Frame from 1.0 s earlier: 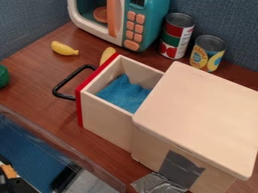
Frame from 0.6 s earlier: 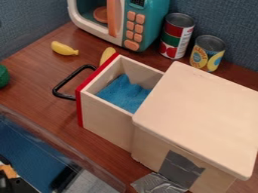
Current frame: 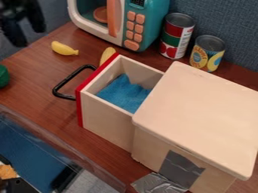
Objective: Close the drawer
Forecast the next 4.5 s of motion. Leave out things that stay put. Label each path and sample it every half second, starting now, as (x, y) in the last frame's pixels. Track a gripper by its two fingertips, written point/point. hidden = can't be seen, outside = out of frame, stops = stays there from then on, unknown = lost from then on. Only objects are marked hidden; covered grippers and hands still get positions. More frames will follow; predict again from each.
wooden drawer with red front: (118, 100) (118, 100) (118, 100) (130, 106) (154, 117) (169, 124) (173, 125) stops
black robot gripper: (22, 46)/(41, 31) (45, 67)/(63, 53) (54, 87)/(73, 73) (68, 101)/(86, 86) (89, 110)/(108, 96) (107, 113)/(125, 98) (113, 110)/(132, 96) (109, 107)/(126, 91) (87, 83)/(97, 62) (60, 66)/(70, 44)

